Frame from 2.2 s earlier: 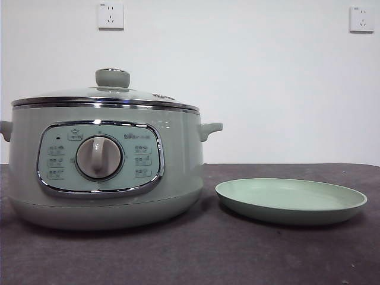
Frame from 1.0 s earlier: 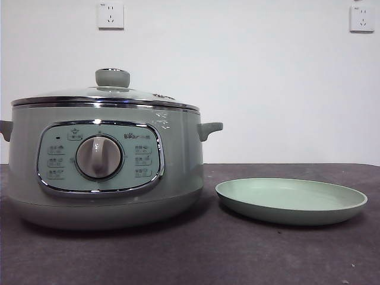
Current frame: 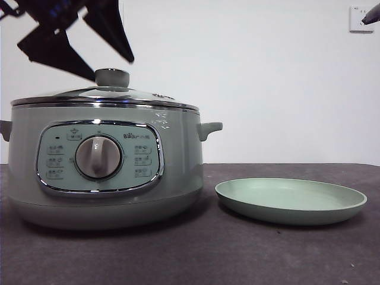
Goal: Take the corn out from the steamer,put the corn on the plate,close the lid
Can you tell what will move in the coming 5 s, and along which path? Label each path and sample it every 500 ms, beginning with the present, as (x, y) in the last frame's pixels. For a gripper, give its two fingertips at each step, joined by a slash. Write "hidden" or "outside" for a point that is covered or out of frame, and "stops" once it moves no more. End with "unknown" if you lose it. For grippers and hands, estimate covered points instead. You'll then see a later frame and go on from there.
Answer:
glass lid with knob: (106, 93) (106, 93) (105, 92) (92, 52) hidden hidden (0, 0) (8, 0) (28, 0) (43, 0) (44, 0)
yellow corn cob: hidden hidden hidden hidden hidden hidden hidden (193, 58) (239, 121) (283, 178) (302, 191)
left gripper: (98, 81)/(132, 61) (99, 88)/(134, 79) (101, 85)/(130, 79) (83, 35)/(114, 30) outside outside outside outside outside outside outside
right gripper: (353, 0)/(363, 22) (353, 0)/(362, 22) (351, 0)/(361, 22) (303, 0)/(322, 20) (187, 18)/(224, 51) (110, 92)/(164, 111) (103, 155)/(130, 158) (172, 66)/(190, 59) (225, 120)/(242, 112) (268, 178)/(285, 169) (283, 192)/(308, 183)

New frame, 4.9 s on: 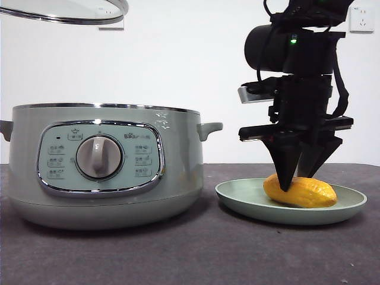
glass lid with knob: (43, 0) (47, 1) (75, 27) (96, 66) (105, 85) (108, 92) stops
left gripper: outside outside (76, 18)/(108, 13) (91, 44)/(123, 45) (101, 69)/(133, 70) (103, 85)/(134, 81) (102, 87)/(135, 81) (96, 75)/(133, 64) (81, 30)/(116, 12) outside (11, 10)/(11, 0)
right gripper: (285, 191)/(303, 182) (277, 193)/(318, 186) (280, 120)/(326, 119) (292, 58)/(341, 63) (304, 42)/(353, 49) (305, 41)/(354, 48) (305, 41)/(354, 48) (307, 41)/(354, 48) (317, 30)/(356, 38) (335, 0)/(363, 15) outside

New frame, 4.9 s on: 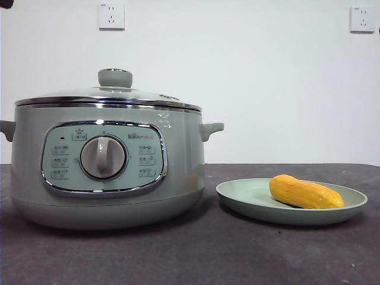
left gripper: (10, 6)/(12, 0) (16, 24)/(6, 0) outside outside outside outside outside outside outside outside outside

